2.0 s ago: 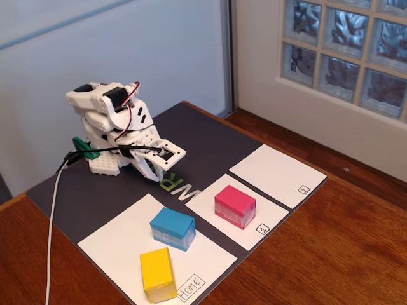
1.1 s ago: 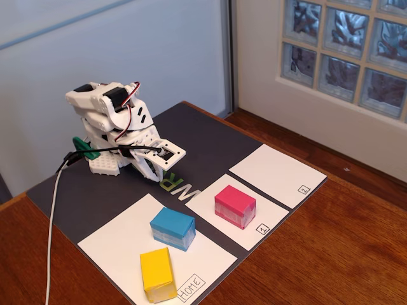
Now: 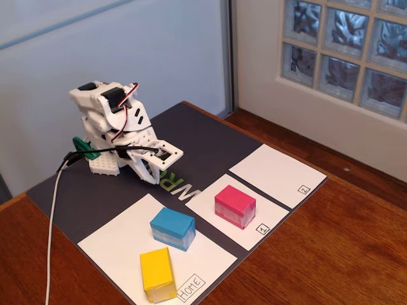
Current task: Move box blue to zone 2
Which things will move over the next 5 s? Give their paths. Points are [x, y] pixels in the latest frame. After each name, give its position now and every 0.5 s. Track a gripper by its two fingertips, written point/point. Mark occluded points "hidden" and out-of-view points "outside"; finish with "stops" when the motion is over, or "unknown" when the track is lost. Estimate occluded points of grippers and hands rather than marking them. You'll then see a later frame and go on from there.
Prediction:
blue box: [173, 229] [173, 229] [173, 229] [173, 229] [173, 229] [173, 229] [173, 229] [173, 229] [173, 227] [165, 204] [169, 164]
gripper: [150, 183]/[150, 183] [148, 171]/[148, 171] [154, 177]/[154, 177] [166, 203]/[165, 203] [177, 196]/[154, 221] [182, 203]/[157, 231] [178, 212]/[153, 240] [179, 220]/[156, 243] [181, 225]/[167, 240] [175, 208]/[163, 221] [167, 163]/[156, 174]

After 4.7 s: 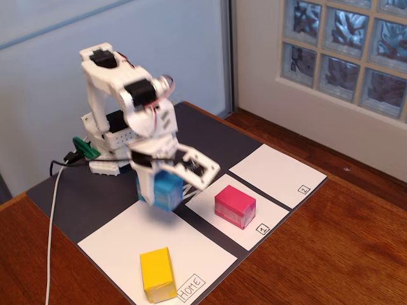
blue box: [160, 189] [175, 147] [194, 133] [216, 137] [238, 140] [254, 151] [268, 160] [272, 157] [274, 157] stops
gripper: [168, 191]/[156, 203] [174, 144]/[165, 155] [196, 124]/[189, 134] [211, 129]/[203, 140] [238, 140]/[231, 151] [257, 154]/[250, 165] [273, 159]/[267, 171] [275, 159]/[269, 171] [276, 160]/[271, 172] [277, 161]/[272, 175] [276, 161]/[268, 183]

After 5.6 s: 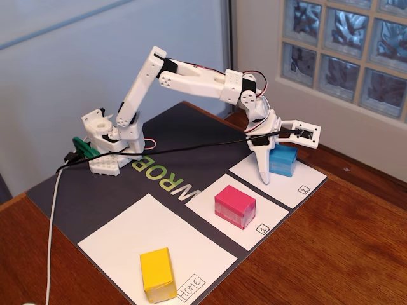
gripper: [277, 160]/[267, 186] [280, 155]/[270, 182] [282, 148]/[272, 174] [281, 142]/[270, 168] [278, 138]/[269, 158] [275, 133]/[267, 151] [250, 141]/[250, 141] [215, 143]/[215, 143] [177, 149]/[177, 149] [144, 145]/[144, 145] [137, 166]/[135, 167]

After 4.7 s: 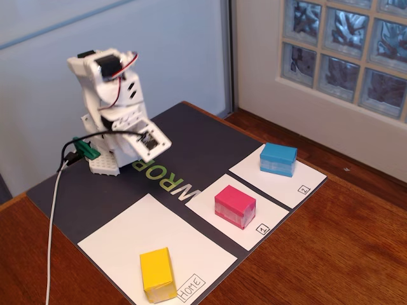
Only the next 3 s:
gripper: [137, 155]/[136, 156] [138, 172]/[138, 172] [146, 179]/[146, 179] [150, 180]/[150, 180] stops

